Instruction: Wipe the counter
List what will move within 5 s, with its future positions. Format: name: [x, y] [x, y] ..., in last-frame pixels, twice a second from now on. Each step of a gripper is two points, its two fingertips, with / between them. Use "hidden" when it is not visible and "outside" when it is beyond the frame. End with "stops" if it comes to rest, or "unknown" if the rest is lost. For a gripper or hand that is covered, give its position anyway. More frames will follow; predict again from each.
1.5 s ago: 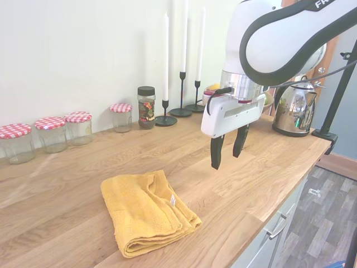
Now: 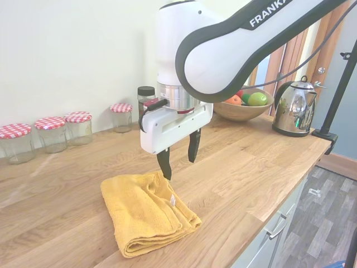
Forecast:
yellow folded towel: [147, 213] [147, 213] [147, 213] [147, 213] [147, 213] [146, 213] [146, 213] [146, 212] [150, 207] [164, 194] [189, 178]
robot gripper: [169, 180]/[192, 162] [138, 183]/[165, 164] [120, 185]/[149, 166] [116, 187]/[145, 168] [114, 190]/[142, 172] [114, 193]/[139, 175] [115, 193]/[132, 179] [119, 191]/[127, 180] [125, 185]/[130, 177] [141, 174]/[146, 166] [167, 162]/[172, 155]

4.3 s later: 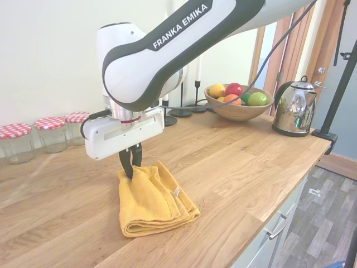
yellow folded towel: [155, 200] [179, 184] [204, 169] [229, 154] [240, 149] [246, 146] [245, 146] [232, 152] [212, 170] [189, 186] [166, 202]
robot gripper: [131, 179]/[136, 171] [156, 167]/[162, 160] [182, 155]/[187, 149] [208, 142]/[213, 137] [220, 138]/[225, 134] [226, 136]/[231, 132] [223, 137]/[228, 132] [210, 142]/[215, 137] [187, 156]/[192, 150] [163, 169]/[169, 162] [140, 182]/[145, 174]

